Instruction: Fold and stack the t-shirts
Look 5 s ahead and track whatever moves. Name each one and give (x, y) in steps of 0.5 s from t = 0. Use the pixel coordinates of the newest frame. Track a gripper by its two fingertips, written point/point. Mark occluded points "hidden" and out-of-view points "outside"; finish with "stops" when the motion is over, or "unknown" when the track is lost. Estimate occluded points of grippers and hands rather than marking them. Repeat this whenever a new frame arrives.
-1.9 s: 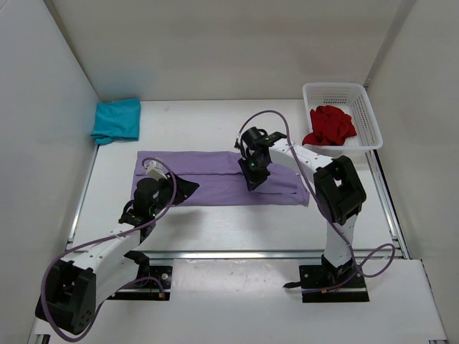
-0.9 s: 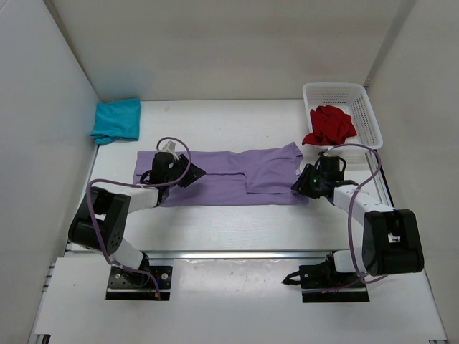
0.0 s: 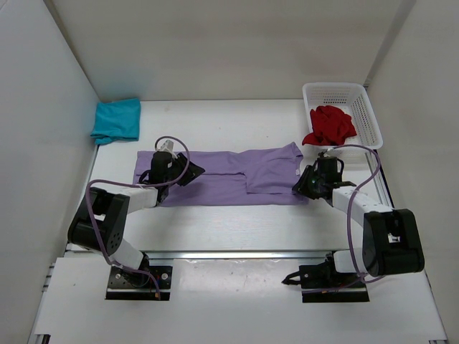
purple t-shirt: (221, 178) (221, 178) (221, 178) (220, 178) (219, 178) (213, 178) (212, 177) (208, 176) (203, 169) (202, 165) (202, 164)
robot's left gripper: (200, 173)/(204, 169) (200, 174)/(205, 170) (201, 173)/(205, 170) (199, 173)/(204, 169) (187, 166)/(191, 162) (168, 185)/(169, 179) (177, 176)/(183, 172) (192, 195)/(199, 194) (199, 198)/(206, 197) (205, 201)/(212, 199) (195, 187)/(202, 186)
robot's right gripper: (294, 188)/(297, 190) (296, 192)/(296, 192) (297, 189)/(297, 189) (295, 200)/(299, 202) (277, 175)/(277, 175) (266, 150)/(266, 150) (247, 115)/(247, 115) (277, 182)/(277, 182) (265, 158)/(265, 158) (256, 166)/(262, 167) (214, 183)/(217, 184)

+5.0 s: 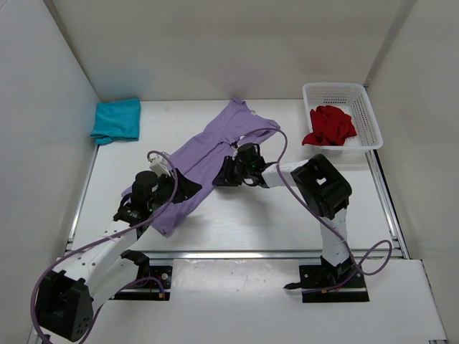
purple t-shirt: (202, 164) (227, 174) (245, 180) (246, 181) (247, 180) (247, 170) (249, 160) (248, 156) (248, 155) (246, 162) (241, 171)
robot's left gripper: (195, 187)/(202, 186) (201, 194)/(208, 193) (198, 216)/(207, 216) (199, 235)/(211, 236) (212, 246)/(212, 246) (215, 214)/(215, 214) (221, 158)/(221, 158) (220, 149)/(224, 147) (218, 156)/(225, 154) (220, 190)/(224, 189) (214, 208)/(219, 207)
robot's right gripper: (213, 183)/(216, 184) (255, 187)/(255, 187) (275, 209)/(281, 211) (276, 243)/(281, 245) (275, 249)/(275, 249) (280, 212)/(280, 212) (284, 166)/(284, 166) (280, 154)/(280, 154) (278, 147)/(278, 147) (270, 193)/(270, 193) (266, 196)/(266, 196)

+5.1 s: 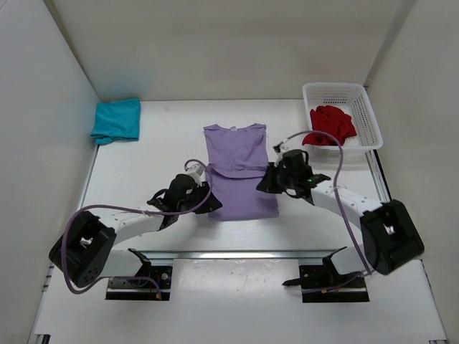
purple t-shirt: (240, 173) (240, 173) (240, 173) (240, 173) (240, 173) (240, 174) (239, 179) (239, 186) (242, 170) (243, 161) (244, 162)
robot's left gripper: (217, 205)/(222, 204) (215, 217)/(220, 216) (212, 215)/(217, 215) (211, 215)/(217, 215) (202, 220)/(212, 218) (206, 218)/(213, 217) (208, 221)/(208, 221) (197, 207)/(198, 207) (206, 141)/(207, 141) (197, 134)/(203, 130) (220, 181)/(225, 179)
robot's right gripper: (257, 188)/(257, 188) (239, 185)/(239, 185) (240, 148)/(240, 148) (270, 204)/(270, 204) (271, 209)/(276, 210) (270, 213)/(276, 215) (269, 219)/(269, 219) (266, 215)/(267, 215) (274, 145)/(274, 145) (266, 127)/(274, 130) (266, 182)/(266, 182)

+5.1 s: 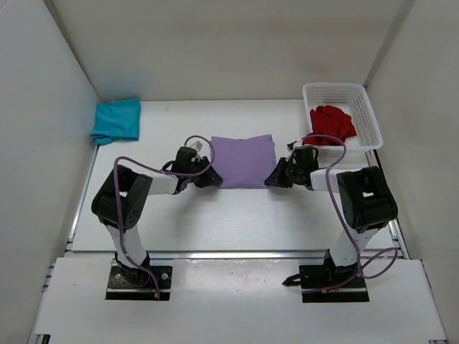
purple t-shirt: (244, 163) (242, 165) (242, 165) (242, 165) (245, 164) (239, 145) (183, 93) (144, 109) (125, 125) (118, 131) (118, 131)
robot's left gripper: (218, 182)/(222, 179) (216, 164)/(222, 161) (215, 148)/(219, 145) (202, 147)/(212, 140) (206, 170)/(221, 164) (242, 149)/(242, 149) (170, 86)/(171, 85) (113, 154)/(115, 134) (148, 156)/(158, 139) (233, 211)/(248, 211) (232, 215)/(244, 216)
robot's right gripper: (266, 182)/(266, 182) (264, 157)/(264, 157) (261, 149)/(261, 149) (254, 138)/(262, 140) (254, 163)/(264, 165) (262, 184)/(271, 186) (262, 189)/(270, 192) (253, 198)/(262, 199) (254, 184)/(254, 184) (321, 128)/(326, 130) (331, 126)/(331, 126)

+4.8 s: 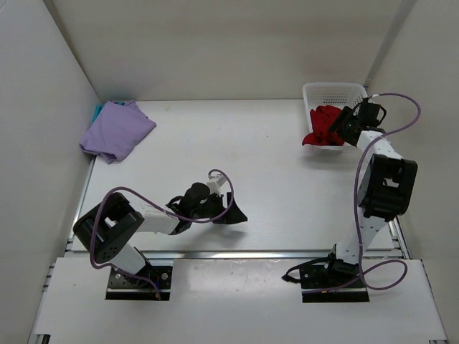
red t-shirt: (330, 126) (330, 126) (311, 99) (260, 151) (242, 175) (242, 172) (242, 172) (242, 172) (244, 170) (257, 165) (265, 164)
robot's left gripper: (234, 217)/(247, 218) (230, 213)/(241, 213) (215, 202)/(225, 199) (180, 189)/(189, 183) (182, 192)/(191, 186) (182, 181)/(189, 174) (158, 174)/(162, 165) (160, 173)/(164, 165) (160, 173)/(164, 164) (194, 188)/(203, 184) (208, 208)/(221, 206)
robot's right gripper: (329, 128)/(340, 135) (332, 120)/(332, 120) (310, 39)/(310, 39) (293, 65)/(293, 65) (270, 101)/(275, 103) (197, 215)/(200, 210) (194, 220)/(199, 210) (194, 222)/(198, 213) (200, 215)/(200, 215) (317, 134)/(317, 134) (318, 165)/(318, 165)

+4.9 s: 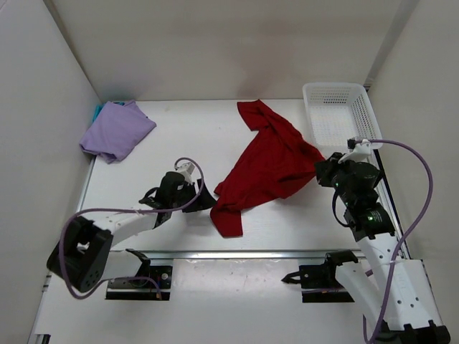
red t-shirt: (265, 163) (264, 167) (256, 164) (249, 162) (248, 163) (248, 163) (247, 165) (241, 164) stops
robot's left gripper: (202, 205)/(217, 202) (210, 186)/(210, 186) (176, 164)/(192, 154) (174, 177)/(188, 171) (172, 164)/(184, 161) (179, 170)/(179, 170) (181, 168)/(181, 168) (167, 169)/(171, 167) (153, 167)/(159, 161) (142, 184)/(147, 176) (144, 177)/(146, 174)
robot's right gripper: (317, 162)/(317, 162) (310, 166)/(310, 166) (303, 169)/(303, 169) (297, 171)/(297, 171) (292, 173)/(292, 173) (290, 173)/(290, 173) (288, 177)/(288, 177) (288, 178)/(288, 178) (285, 181)/(285, 181) stops

